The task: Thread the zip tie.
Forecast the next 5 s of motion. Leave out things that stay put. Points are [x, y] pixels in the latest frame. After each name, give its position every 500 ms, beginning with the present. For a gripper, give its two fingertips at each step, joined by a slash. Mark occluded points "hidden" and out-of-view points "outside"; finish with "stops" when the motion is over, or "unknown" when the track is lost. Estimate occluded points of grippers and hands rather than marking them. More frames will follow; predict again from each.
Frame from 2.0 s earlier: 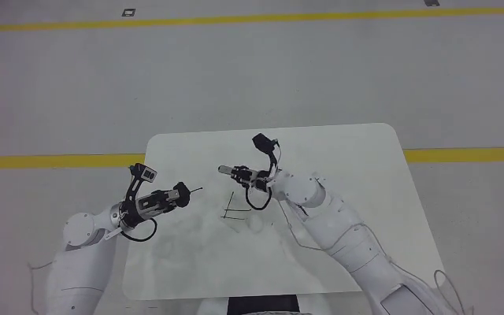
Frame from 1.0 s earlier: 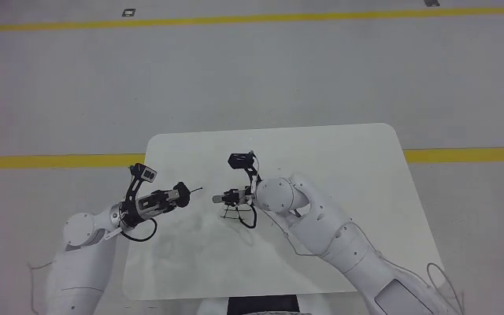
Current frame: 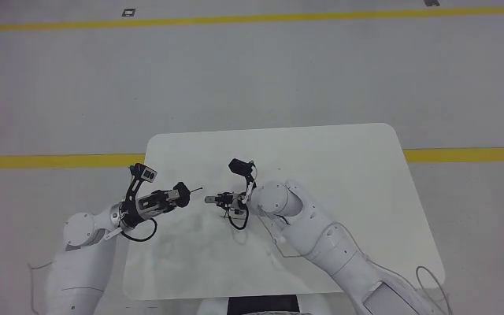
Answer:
robot's right gripper: [204, 200]/[238, 207] [207, 202]/[240, 208] [214, 203]/[233, 205] [215, 203]/[233, 204] [220, 203]/[235, 205] [224, 205]/[234, 206] [223, 206]/[232, 207] [221, 205]/[230, 206] [222, 205]/[229, 206] [226, 204]/[226, 204] [227, 201]/[227, 201]

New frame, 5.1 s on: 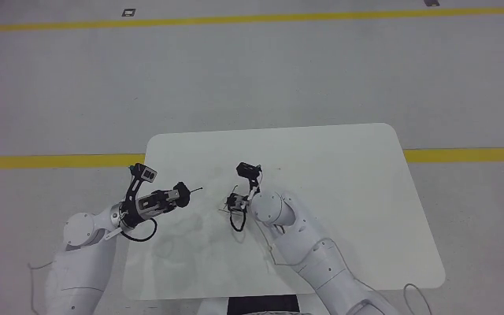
black zip tie: [190, 192] [190, 192] [190, 192] [188, 191] [179, 188] [169, 185] [165, 183] [161, 180] stops
black zip tie: [229, 198] [228, 193] [208, 177] [204, 172] [211, 166] [217, 160] [214, 159] [210, 158] [204, 158] [196, 159] [187, 160]
robot's left gripper: [190, 190]/[190, 190] [190, 190]/[190, 190] [190, 190]/[190, 190] [190, 190]/[190, 190] [179, 187]/[178, 187] [171, 184]/[171, 184] [160, 182]/[159, 182] [158, 180]/[157, 180] [154, 177]/[154, 177] [160, 178]/[160, 178] [160, 178]/[160, 178]
robot's right gripper: [227, 201]/[228, 201] [225, 198]/[225, 198] [199, 178]/[199, 178] [199, 178]/[199, 178] [208, 169]/[208, 170] [214, 165]/[215, 165] [214, 159]/[214, 159] [203, 163]/[204, 163] [201, 161]/[202, 161] [187, 163]/[188, 162] [182, 166]/[182, 166]

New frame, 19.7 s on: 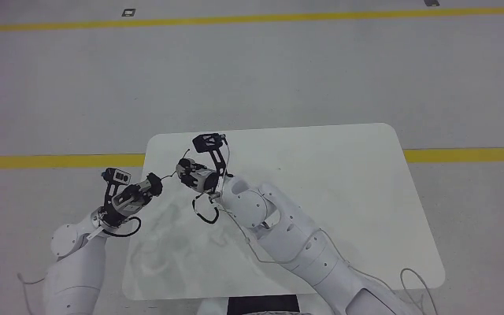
robot's right gripper: [176, 168]/[177, 168] [176, 170]/[177, 170] [177, 171]/[177, 171] [176, 173]/[177, 173] [176, 173]/[177, 173] [176, 173]/[176, 173] [176, 173]/[177, 173] [171, 180]/[172, 180] [171, 177]/[171, 177] [175, 173]/[176, 173] [179, 168]/[179, 168]

